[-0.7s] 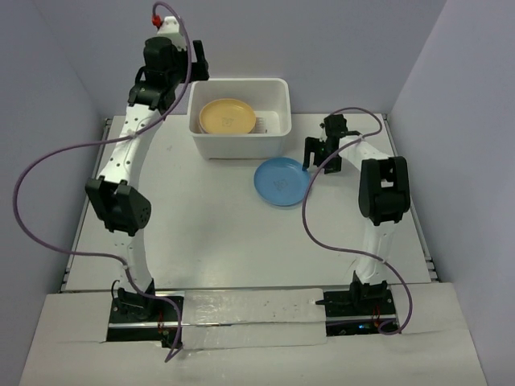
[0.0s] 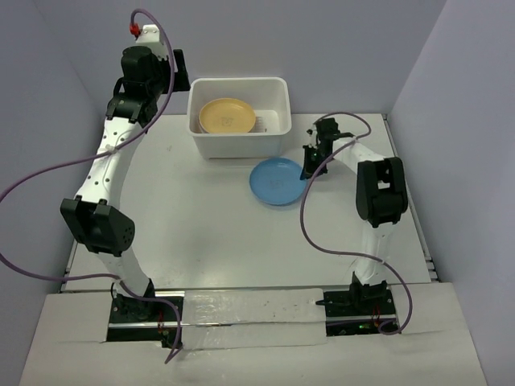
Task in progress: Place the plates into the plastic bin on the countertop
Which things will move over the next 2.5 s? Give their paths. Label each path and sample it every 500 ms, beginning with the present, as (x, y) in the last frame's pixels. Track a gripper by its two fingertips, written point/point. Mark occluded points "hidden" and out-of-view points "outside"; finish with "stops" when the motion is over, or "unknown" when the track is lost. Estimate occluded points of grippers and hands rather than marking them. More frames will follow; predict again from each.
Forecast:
blue plate: (278, 181) (296, 168) (265, 134) (234, 101) (228, 107) (229, 115)
robot's left gripper: (156, 75)/(186, 74) (145, 98)/(172, 92) (123, 105)/(151, 95) (116, 112)/(145, 102) (117, 117)/(145, 106) (125, 117)/(153, 108)
robot's right gripper: (304, 179)/(304, 179) (324, 147)/(324, 147) (277, 78)/(277, 78) (257, 99)/(257, 99) (239, 96)/(261, 100) (234, 84)/(260, 83)

